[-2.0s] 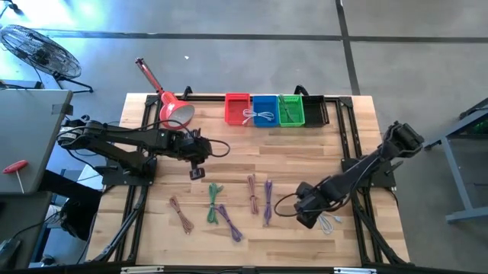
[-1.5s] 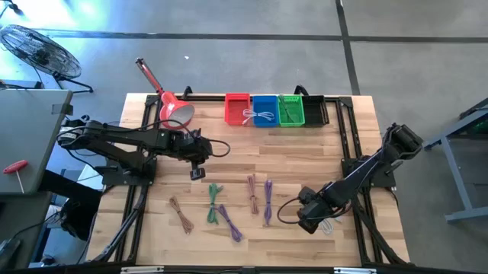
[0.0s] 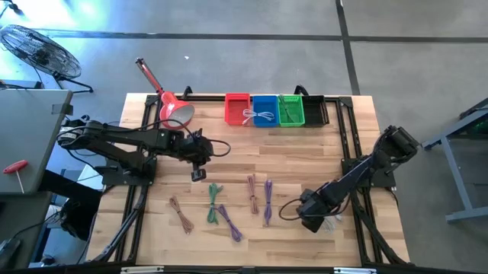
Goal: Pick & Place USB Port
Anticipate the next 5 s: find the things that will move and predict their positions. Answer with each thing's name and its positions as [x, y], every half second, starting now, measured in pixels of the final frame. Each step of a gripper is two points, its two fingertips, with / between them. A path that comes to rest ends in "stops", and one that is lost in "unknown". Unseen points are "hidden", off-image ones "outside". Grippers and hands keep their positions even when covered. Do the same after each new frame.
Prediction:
white coiled cable: [326, 217] [325, 209] [296, 178] [275, 130] [264, 110] [263, 110] [262, 112] [259, 115] stops
robot's right gripper: [318, 217]/[322, 212] [318, 208]/[318, 207] [290, 178]/[290, 178] [268, 128]/[268, 128] [260, 115]/[260, 115] [263, 110]/[263, 110] [263, 114]/[263, 114] [260, 117]/[264, 113] [254, 117]/[257, 111] [263, 157]/[265, 151] [267, 185]/[271, 181]

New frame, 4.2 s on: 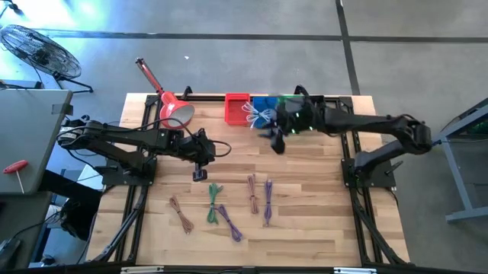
purple coiled cable: [268, 202] [268, 202] [268, 202] [268, 202] [268, 202] [270, 197] [273, 191] [275, 185] [308, 134] [322, 111] [319, 109]
robot's left gripper: [214, 160]/[214, 160] [211, 160]/[211, 160] [203, 160]/[203, 160] [203, 159]/[203, 159] [203, 159]/[203, 159] [203, 159]/[203, 159] [203, 159]/[203, 159] [204, 159]/[204, 159] [208, 157]/[208, 157] [214, 156]/[214, 156] [214, 156]/[214, 156]
robot's right gripper: [258, 135]/[259, 128] [265, 169]/[268, 164] [268, 192]/[273, 189] [267, 200]/[273, 197] [268, 199]/[273, 196] [267, 200]/[272, 197] [272, 192]/[273, 192] [272, 179]/[272, 179] [300, 128]/[300, 128] [327, 102]/[327, 102] [314, 105]/[314, 105]

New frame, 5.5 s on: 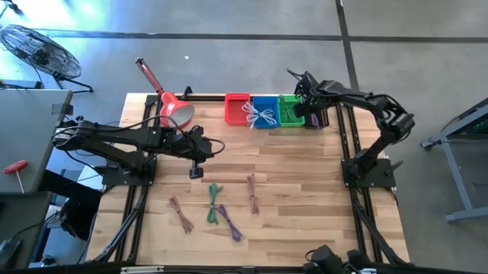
reddish-brown coiled cable: [181, 215] [181, 215] [181, 215] [181, 215] [181, 215] [181, 215] [181, 215] [181, 215] [200, 188] [216, 109] [226, 81]
robot's left gripper: [214, 156]/[214, 156] [213, 159]/[213, 159] [204, 165]/[204, 165] [199, 171]/[197, 179] [185, 190]/[180, 199] [177, 202]/[173, 211] [177, 203]/[173, 212] [178, 203]/[177, 205] [192, 173]/[192, 173] [203, 105]/[203, 106] [225, 84]/[226, 85]
robot's right gripper: [311, 109]/[311, 109] [309, 111]/[313, 110] [316, 98]/[321, 96] [301, 108]/[306, 105] [292, 123]/[296, 119] [290, 130]/[294, 126] [288, 141]/[291, 136] [287, 153]/[291, 148] [289, 162]/[292, 156] stops

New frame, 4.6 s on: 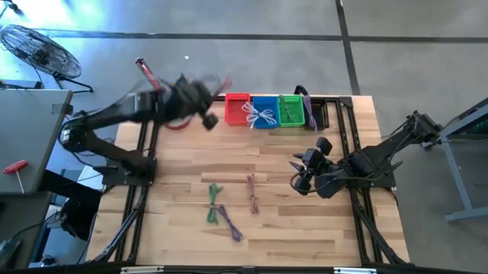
reddish-brown coiled cable: [219, 91] [227, 78] [233, 94] [233, 101] [235, 105] stops
robot's left gripper: [214, 96]/[214, 96] [228, 87]/[229, 87] [235, 104]/[235, 104] [235, 111]/[235, 111] [234, 112]/[238, 112] [245, 110]/[246, 113] [214, 152]/[212, 160] [217, 187]/[213, 194] [224, 207]/[220, 214] [228, 214]/[223, 221] [228, 215]/[223, 222]
robot's right gripper: [290, 161]/[293, 155] [293, 163]/[297, 157] [295, 164]/[298, 159] [292, 168]/[295, 162] [292, 170]/[295, 165] [292, 170]/[295, 164] [292, 169]/[295, 163] [288, 170]/[291, 165] [287, 175]/[289, 169] [287, 183]/[289, 177] [288, 186]/[290, 180]

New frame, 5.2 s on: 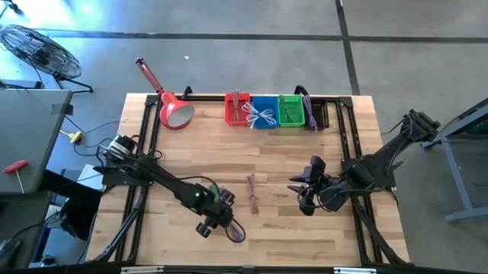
purple coiled cable: [230, 223] [230, 223] [242, 222] [251, 209] [254, 192] [251, 186] [248, 184] [246, 186] [245, 186] [244, 184] [273, 147]
robot's left gripper: [228, 216]/[223, 223] [229, 214]/[226, 219] [233, 207]/[233, 207] [249, 205]/[249, 206] [254, 188]/[254, 188] [251, 180]/[251, 180] [246, 181]/[246, 181] [246, 182]/[246, 182] [244, 183]/[244, 183] [248, 179]/[246, 180] [253, 145]/[252, 152]
robot's right gripper: [288, 186]/[290, 180] [286, 188]/[288, 182] [286, 193]/[287, 187] [277, 190]/[277, 182] [271, 176]/[272, 168] [267, 176]/[267, 168] [259, 183]/[257, 175] [252, 190]/[251, 182] [244, 192]/[241, 185] [242, 186]/[242, 185] [261, 148]/[262, 148]

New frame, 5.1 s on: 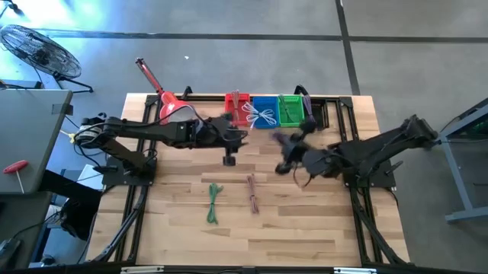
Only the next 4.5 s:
purple coiled cable: [279, 139] [311, 101] [313, 109] [314, 113] stops
robot's left gripper: [249, 135]/[249, 142] [227, 137]/[228, 144] [222, 139]/[223, 145] [219, 142]/[220, 149] [219, 143]/[221, 149] [219, 145]/[220, 151] [219, 145]/[220, 151] [218, 145]/[220, 151] [219, 145]/[220, 151] [220, 154]/[220, 161]
robot's right gripper: [272, 134]/[273, 134] [308, 90]/[309, 90] [309, 95]/[309, 95] [311, 103]/[312, 102] [312, 106]/[313, 106] [312, 109]/[312, 109] [314, 107]/[315, 107] [309, 111]/[312, 110] [314, 112]/[320, 109] [306, 106]/[313, 103]

